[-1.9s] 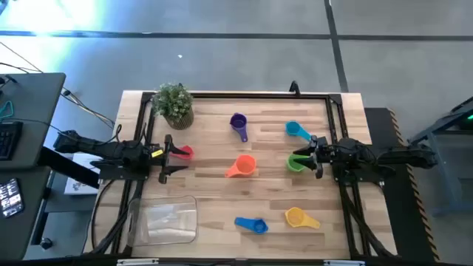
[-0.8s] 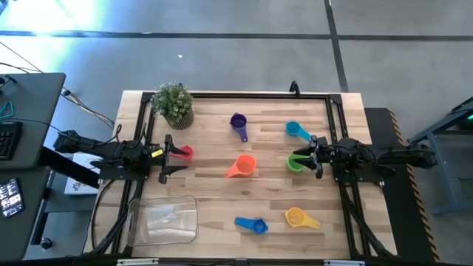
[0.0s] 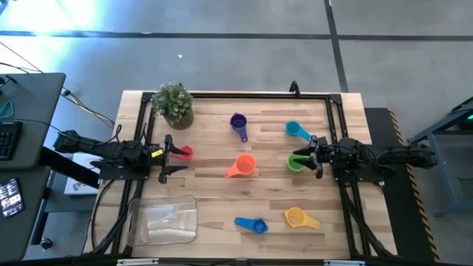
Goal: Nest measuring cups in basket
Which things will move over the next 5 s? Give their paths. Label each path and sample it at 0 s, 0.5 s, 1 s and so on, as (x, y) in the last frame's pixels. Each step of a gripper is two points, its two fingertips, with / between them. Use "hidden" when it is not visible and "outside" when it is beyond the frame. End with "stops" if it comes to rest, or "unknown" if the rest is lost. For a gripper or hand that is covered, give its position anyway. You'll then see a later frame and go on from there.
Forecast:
robot's right gripper: (293, 160)/(293, 153) (293, 160)/(293, 153) (293, 160)/(293, 153) (293, 160)/(293, 153) (293, 158)/(293, 152) (294, 150)/(293, 147) (313, 131)/(308, 129) (302, 123)/(301, 120) (286, 145)/(290, 143) (264, 164)/(269, 161) (248, 164)/(253, 162)

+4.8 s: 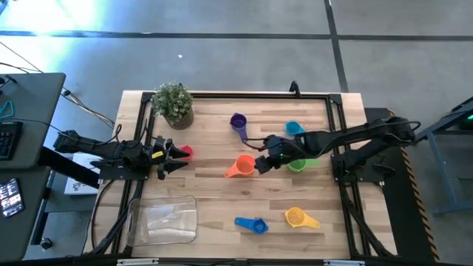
orange measuring cup: (242, 166) (242, 166) (242, 166) (242, 166) (242, 167) (245, 172) (248, 174) (251, 174) (254, 173) stops
robot's right gripper: (254, 167)/(260, 165) (243, 147)/(248, 145) (250, 153)/(257, 152) (251, 165)/(258, 164) (252, 167)/(260, 165) (256, 167)/(258, 166) (257, 164)/(257, 164) (254, 156)/(254, 156) (255, 159)/(255, 159) (255, 161)/(255, 160) (254, 159)/(254, 155)

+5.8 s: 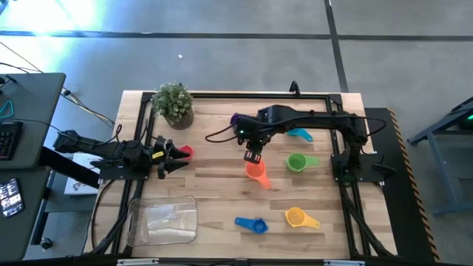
robot's left gripper: (190, 156)/(188, 164) (190, 156)/(188, 164) (190, 153)/(189, 159) (189, 149)/(188, 152) (187, 143)/(186, 146) (187, 141)/(185, 144) (186, 137)/(185, 140) stops
robot's right gripper: (251, 147)/(253, 143) (270, 136)/(271, 131) (296, 120)/(298, 115) (312, 116)/(315, 111) (310, 129)/(313, 125) (302, 143)/(304, 139) (299, 153)/(301, 147) (296, 155)/(298, 149) (291, 157)/(291, 150) (295, 156)/(294, 150) (296, 157)/(296, 156)

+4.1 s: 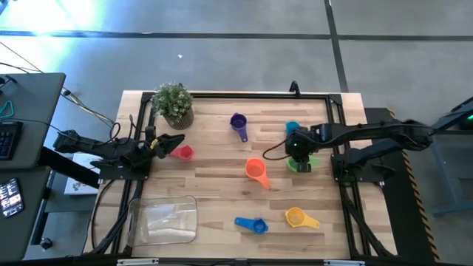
green measuring cup: (302, 162) (301, 163) (300, 165) (293, 165) (270, 155) (257, 157) (253, 163) (255, 166) stops
robot's right gripper: (293, 158)/(293, 151) (295, 156)/(295, 150) (296, 157)/(296, 156) (292, 157)/(292, 157) (275, 146)/(275, 146) (259, 151)/(259, 151) (260, 161)/(260, 161) (262, 160)/(262, 160) stops

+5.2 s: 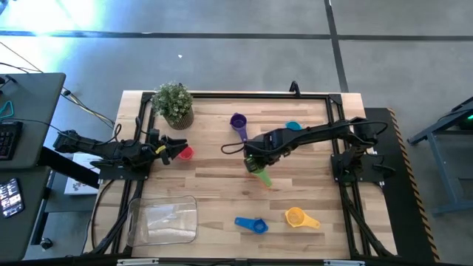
robot's left gripper: (187, 142)/(188, 146) (188, 143)/(188, 147) (188, 143)/(188, 147) (188, 143)/(188, 147) (188, 143)/(188, 147) (188, 145)/(188, 150) (186, 136)/(186, 140) (189, 118)/(191, 119) (210, 110)/(215, 109) (226, 109)/(233, 107) (230, 118)/(238, 116)
robot's right gripper: (260, 164)/(265, 162) (272, 172)/(277, 170) (272, 173)/(276, 171) (269, 177)/(273, 175) (268, 179)/(272, 177) (267, 179)/(272, 177) (271, 157)/(275, 155) (282, 128)/(287, 126) (289, 119)/(293, 116) stops

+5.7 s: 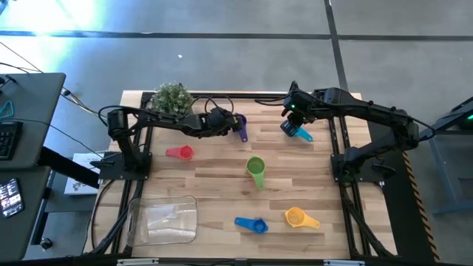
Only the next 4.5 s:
purple measuring cup: (239, 126) (239, 126) (239, 126) (239, 127) (240, 128) (241, 129) (244, 131) (251, 141) (246, 157) (236, 161)
robot's left gripper: (230, 127)/(239, 125) (229, 129)/(238, 127) (228, 126)/(236, 124) (229, 124)/(233, 123) (229, 122)/(232, 122) (231, 122)/(231, 122) (241, 126)/(241, 126) (247, 134)/(247, 134) (245, 150)/(245, 150) (234, 152)/(234, 152)
robot's right gripper: (291, 119)/(294, 115) (291, 119)/(295, 115) (291, 119)/(295, 115) (291, 119)/(295, 115) (291, 119)/(295, 116) (291, 119)/(295, 116) (291, 119)/(295, 115) (288, 126)/(292, 123) (274, 144)/(278, 142) (252, 146)/(255, 144)

